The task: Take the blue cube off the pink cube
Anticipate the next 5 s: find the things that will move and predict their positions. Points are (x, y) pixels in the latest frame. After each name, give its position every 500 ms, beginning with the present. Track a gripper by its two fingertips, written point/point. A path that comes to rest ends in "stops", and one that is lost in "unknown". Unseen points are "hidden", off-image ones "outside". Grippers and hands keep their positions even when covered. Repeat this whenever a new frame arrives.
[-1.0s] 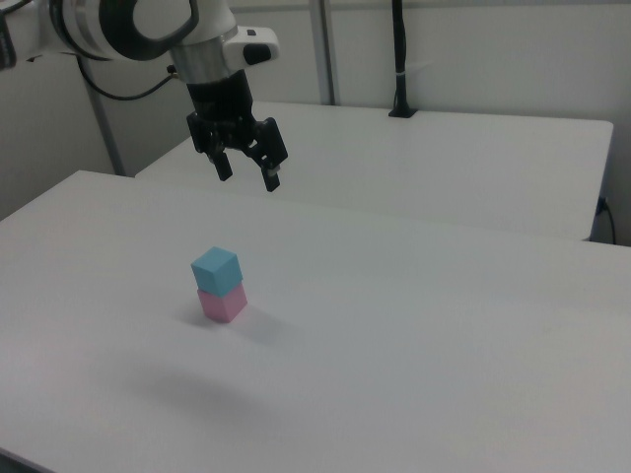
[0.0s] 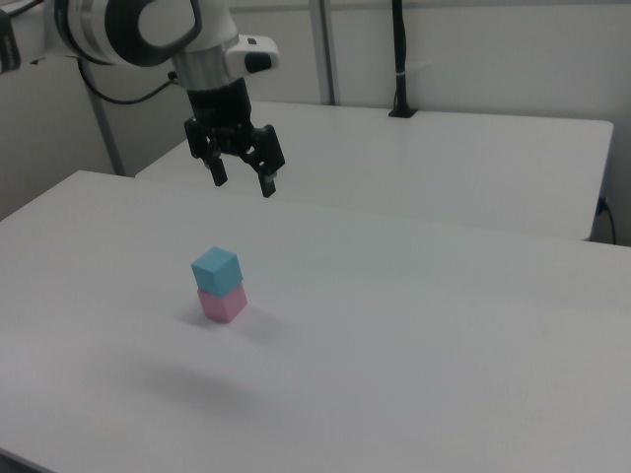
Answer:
blue cube: (217, 272) (217, 272) (217, 272) (216, 270) (214, 268) (207, 274) (187, 300) (168, 325) (170, 335) (172, 344) (172, 344)
gripper: (269, 194)/(225, 185) (242, 219)/(201, 210) (234, 252)/(197, 240) (229, 261)/(195, 249) (228, 273)/(197, 263) (217, 263)/(196, 256) (189, 285)/(164, 280) (177, 326)/(153, 323) (179, 333)/(156, 331) (184, 337)/(147, 333) (196, 293)/(158, 288)

